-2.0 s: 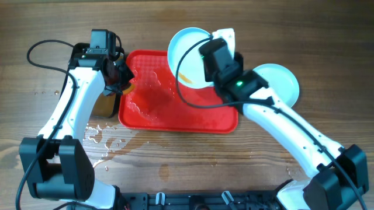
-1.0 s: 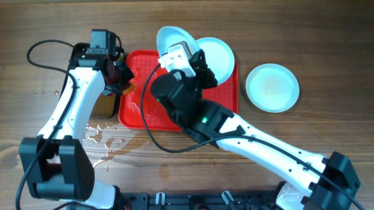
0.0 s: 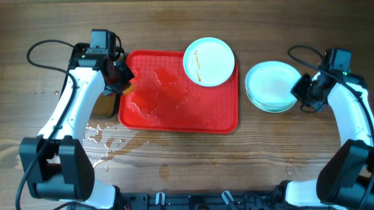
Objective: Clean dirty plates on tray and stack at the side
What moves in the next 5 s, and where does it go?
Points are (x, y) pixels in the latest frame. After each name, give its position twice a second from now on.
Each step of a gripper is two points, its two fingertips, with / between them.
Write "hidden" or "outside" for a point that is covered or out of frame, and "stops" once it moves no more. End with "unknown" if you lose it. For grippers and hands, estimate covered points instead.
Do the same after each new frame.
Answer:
light blue plate: (209, 62) (209, 62) (209, 62) (207, 73) (204, 90) (201, 95) (195, 97) (177, 92) (173, 92) stops
orange and green sponge: (124, 85) (124, 85) (124, 85) (124, 85) (124, 85) (134, 81) (143, 79) (147, 83) (149, 85) (160, 95) (168, 104)
robot's left gripper: (124, 81)/(124, 81) (124, 81)/(124, 81) (124, 81)/(124, 81) (124, 81)/(124, 81) (124, 81)/(124, 81) (124, 81)/(125, 81) (147, 71)/(147, 71) (149, 77)/(149, 77) (151, 79)/(151, 79) (154, 81)/(154, 81) (180, 109)/(180, 109)
robot's right gripper: (298, 97)/(299, 97) (280, 78)/(290, 85) (228, 67)/(236, 69) (220, 80)/(220, 80) (195, 109)/(195, 109) (205, 97)/(205, 97) (216, 105)/(225, 106) (199, 84)/(203, 84) (193, 93)/(197, 93) stops

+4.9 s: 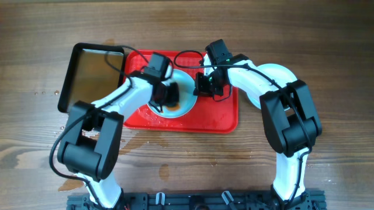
orange and green sponge: (169, 102) (164, 100) (162, 97) (161, 101) (158, 95) (172, 99) (169, 93) (165, 101) (176, 100) (154, 94) (133, 94)
robot's left gripper: (175, 101)/(175, 101) (147, 99)/(147, 99) (172, 89)/(172, 89) (162, 109)/(162, 109) (153, 82)/(153, 82) (176, 95)/(176, 95) (160, 82)/(160, 82) (180, 109)/(180, 109) (181, 98)/(181, 98) (152, 92)/(152, 92) (135, 91)/(135, 90)

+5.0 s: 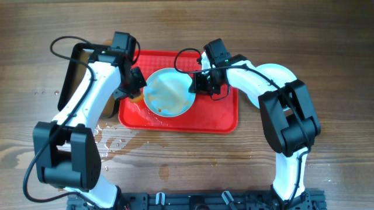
light blue plate: (169, 92) (172, 90) (176, 86) (180, 83) (184, 79) (179, 86) (173, 94) (173, 93) (172, 92) (171, 91) (170, 90)
orange and green sponge: (133, 94) (128, 90) (128, 88) (130, 86) (131, 85) (145, 96) (159, 107) (161, 105) (163, 102) (162, 95) (159, 84)
robot's left gripper: (135, 91)/(135, 90) (129, 85)/(129, 85) (129, 85)/(129, 85) (129, 85)/(129, 85) (133, 79)/(134, 79) (162, 90)/(162, 90) (160, 106)/(160, 106) (164, 101)/(164, 101) (153, 92)/(153, 92) (168, 111)/(168, 111) (148, 90)/(148, 90)
robot's right gripper: (190, 91)/(194, 91) (193, 92)/(193, 92) (242, 62)/(242, 62) (234, 56)/(234, 56) (209, 75)/(209, 75) (197, 90)/(198, 90) (198, 89)/(198, 89) (199, 89)/(199, 89) (196, 91)/(196, 91) stops

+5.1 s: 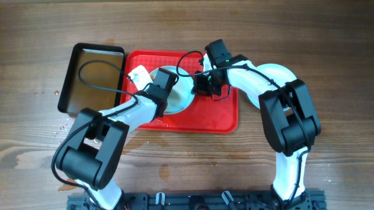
light blue plate: (169, 90) (179, 79) (191, 65) (202, 63) (212, 65) (226, 69) (263, 83) (272, 87) stops
orange and green sponge: (159, 83) (147, 85) (130, 88) (127, 90) (128, 91) (130, 92) (129, 93) (118, 92) (105, 90) (98, 89) (98, 89)
robot's left gripper: (148, 89)/(148, 89) (129, 59)/(129, 59) (120, 82)/(120, 82) (128, 86)/(128, 86) (129, 86)/(129, 86) (129, 86)/(129, 86) (129, 85)/(129, 85) (95, 86)/(95, 86) (91, 85)/(108, 80) (55, 41)/(90, 33) (55, 44)/(91, 35)
robot's right gripper: (193, 92)/(194, 92) (195, 92)/(195, 92) (214, 73)/(214, 73) (228, 57)/(228, 57) (226, 42)/(226, 42) (265, 65)/(265, 65) (301, 98)/(302, 99) (263, 71)/(283, 79) (218, 73)/(244, 75) (233, 33)/(264, 30) (260, 51)/(297, 49)

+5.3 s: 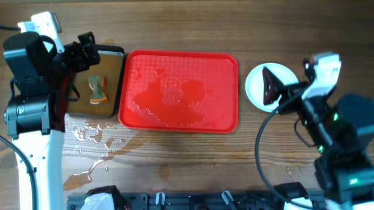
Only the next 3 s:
robot's left gripper: (55, 44)/(91, 36) (56, 44)/(91, 36) (56, 44)/(91, 36) (49, 50)/(86, 42) (78, 86)/(114, 85) (94, 107)/(127, 109) (98, 110)/(129, 112)
robot's right gripper: (265, 69)/(302, 62) (255, 110)/(287, 102) (253, 112)/(283, 104) stops

